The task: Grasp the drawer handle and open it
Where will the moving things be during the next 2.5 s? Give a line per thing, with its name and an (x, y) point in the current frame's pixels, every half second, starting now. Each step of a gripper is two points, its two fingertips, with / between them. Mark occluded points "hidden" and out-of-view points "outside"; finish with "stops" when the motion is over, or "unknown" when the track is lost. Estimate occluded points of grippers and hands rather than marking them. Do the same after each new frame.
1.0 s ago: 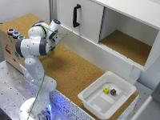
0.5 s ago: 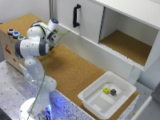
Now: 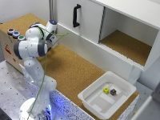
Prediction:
wooden drawer with black handle: (30, 43) (30, 43) (30, 44) (36, 47) (39, 50) (42, 52)
gripper: (47, 46)/(45, 43) (47, 45)/(45, 44) (50, 47)/(48, 45) (55, 50)/(54, 49) (61, 54)/(60, 53) (63, 56)/(62, 54)

